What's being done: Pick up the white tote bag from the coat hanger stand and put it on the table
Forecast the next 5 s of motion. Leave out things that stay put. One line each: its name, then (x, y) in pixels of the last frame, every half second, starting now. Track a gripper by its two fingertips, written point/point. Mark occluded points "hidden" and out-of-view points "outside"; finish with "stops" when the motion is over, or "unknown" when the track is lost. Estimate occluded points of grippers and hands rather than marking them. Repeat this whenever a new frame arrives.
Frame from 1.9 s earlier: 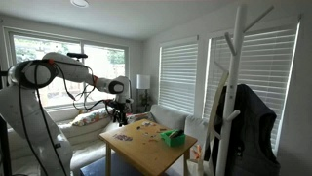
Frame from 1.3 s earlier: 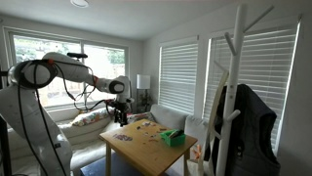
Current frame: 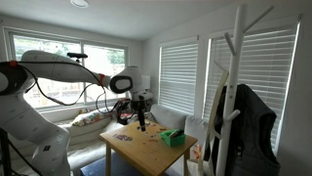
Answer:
gripper: (144, 131)/(143, 125) (159, 122)/(154, 122) (182, 108)/(174, 112) (187, 105)/(179, 109) (203, 78)/(194, 89) (218, 69)/(211, 81) (221, 58)/(215, 71) (222, 61)/(217, 73) (223, 67)/(219, 75) (223, 71)/(220, 77) (224, 73)/(221, 78)

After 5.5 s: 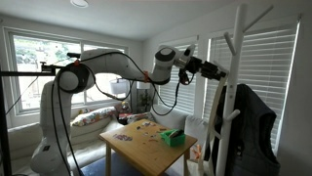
white tote bag: (204, 161) (204, 161) (204, 159) (201, 153) (196, 148) (188, 143) (180, 137) (174, 122) (168, 122) (159, 123) (151, 125)
gripper: (225, 75)/(222, 79) (226, 77)/(226, 78) (226, 71)/(226, 72) (218, 49)/(218, 49) (202, 47)/(201, 47) (194, 26)/(194, 27) (180, 37)/(180, 37) (160, 40)/(160, 40) (158, 42)/(158, 42) (149, 57)/(149, 57) (141, 60)/(140, 60)

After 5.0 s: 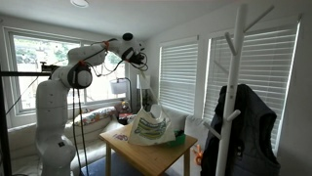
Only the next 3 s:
white tote bag: (151, 125) (140, 125) (136, 124) (135, 125) (135, 126) stops
gripper: (141, 60)/(140, 60) (136, 63)/(135, 63) (141, 71)/(141, 71) (140, 84)/(140, 84) (149, 97)/(148, 97) (144, 108)/(143, 107) (152, 91)/(146, 90)

